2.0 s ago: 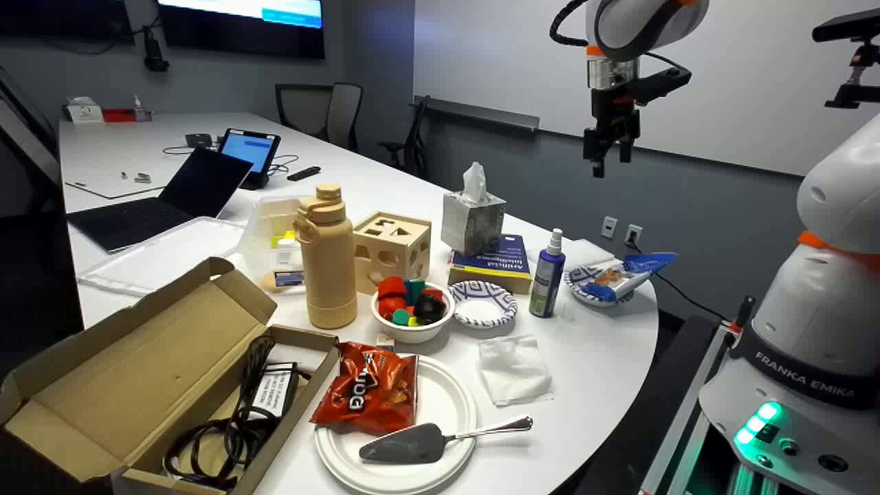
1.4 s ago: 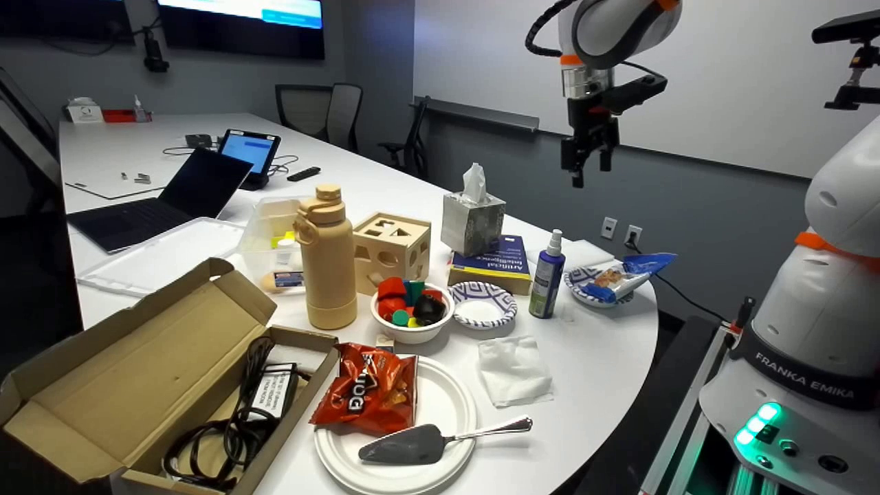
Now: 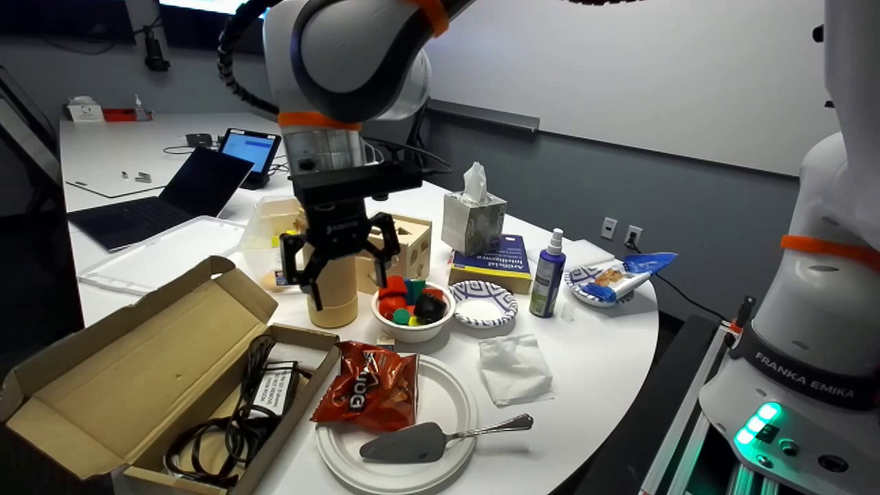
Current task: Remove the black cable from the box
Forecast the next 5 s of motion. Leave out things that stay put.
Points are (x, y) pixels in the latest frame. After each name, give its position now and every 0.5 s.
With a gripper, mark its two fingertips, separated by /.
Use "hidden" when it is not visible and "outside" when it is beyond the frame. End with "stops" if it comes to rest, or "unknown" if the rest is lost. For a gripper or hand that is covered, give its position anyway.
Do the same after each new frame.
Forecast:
gripper: (381, 286)/(323, 307) (359, 295)/(299, 315) (329, 316)/(261, 329) (315, 351)/(236, 364) (311, 374)/(234, 384) (303, 383)/(230, 392) (295, 388)/(223, 396) (300, 392)/(231, 401) (297, 393)/(228, 402) (299, 391)/(233, 400) (305, 396)/(241, 406)

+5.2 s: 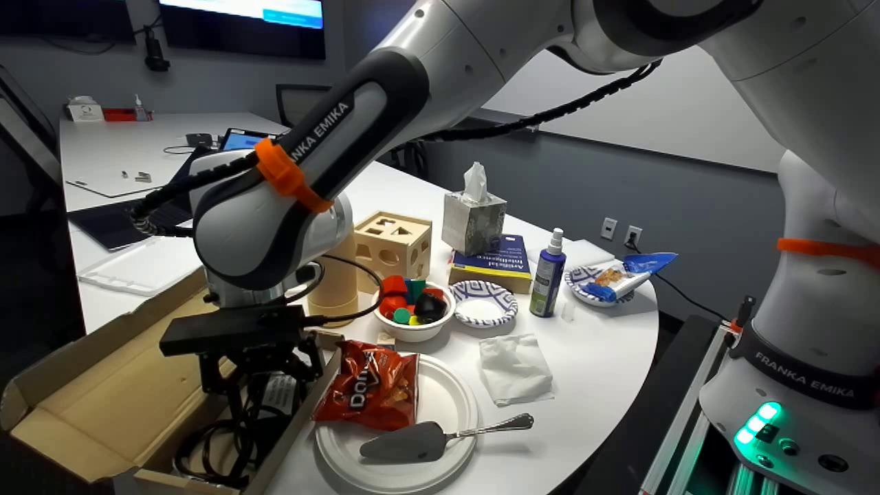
black cable with power adapter: (247, 424) (241, 425) (234, 427) (226, 408) (218, 375) (229, 325) (274, 273) (325, 240) (372, 231) (410, 260) (448, 290)
gripper: (306, 400)/(243, 411) (292, 411)/(253, 418) (291, 410)/(252, 418) (272, 388)/(231, 393) (264, 352)/(220, 357) (267, 295)/(221, 295) (316, 245)/(272, 240) (376, 209)/(333, 199) (446, 175)/(405, 164) (503, 184)/(466, 178) (528, 211)/(498, 207)

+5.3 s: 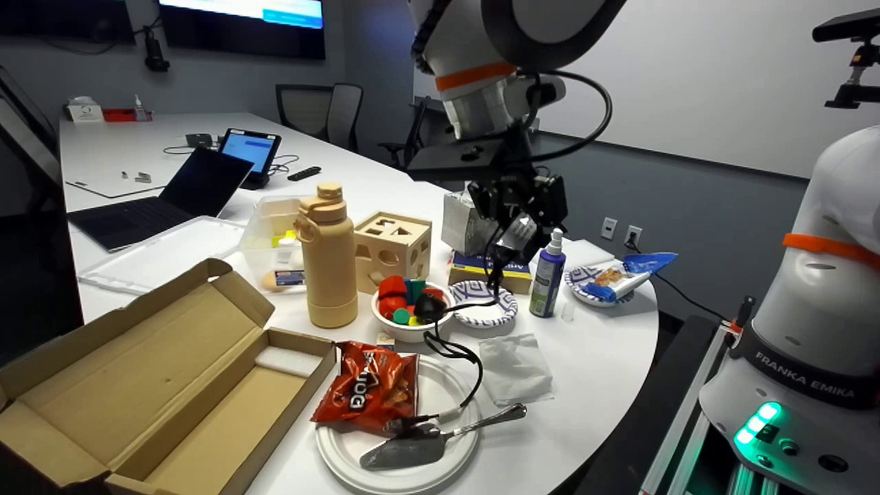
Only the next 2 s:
black cable with power adapter: (473, 309) (478, 343) (477, 356) (475, 367) (473, 377)
red Doritos bag: (369, 388) (369, 388) (364, 392) (360, 397) (356, 401)
gripper: (546, 245)/(516, 240) (549, 310)/(521, 301) (537, 348)/(512, 335) (523, 371)/(501, 355) (521, 374)/(494, 353)

